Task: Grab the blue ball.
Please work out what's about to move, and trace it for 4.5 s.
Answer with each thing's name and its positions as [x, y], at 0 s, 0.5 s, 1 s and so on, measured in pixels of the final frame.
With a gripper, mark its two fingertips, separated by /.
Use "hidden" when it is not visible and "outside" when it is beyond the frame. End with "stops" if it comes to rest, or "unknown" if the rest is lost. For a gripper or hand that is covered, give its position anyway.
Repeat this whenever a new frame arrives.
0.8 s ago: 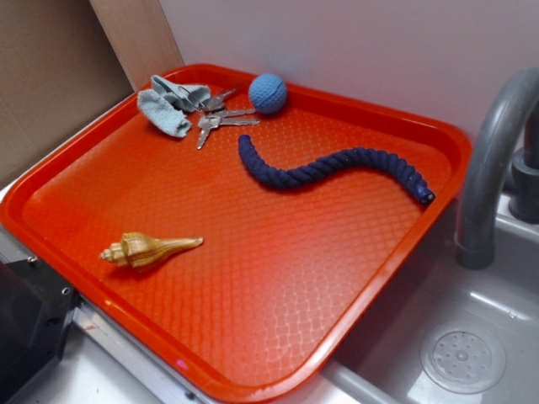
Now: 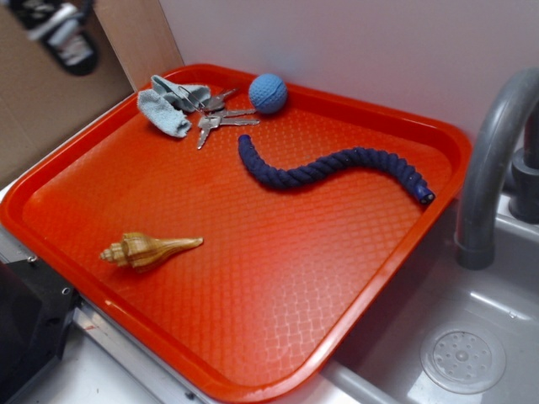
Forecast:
blue ball: [268, 93] [268, 93] [268, 93] [268, 94] [268, 96] [251, 95] [165, 84] [102, 71] [89, 49] [84, 37]
robot's right gripper: [74, 39]/[98, 54] [177, 58]/[209, 70] [209, 85]/[247, 95] [239, 82]/[276, 90] [252, 83]/[276, 90] [246, 93]/[263, 98] [151, 74]/[162, 73] [78, 51]/[94, 53] [64, 28]/[84, 37] [67, 19]/[88, 29]

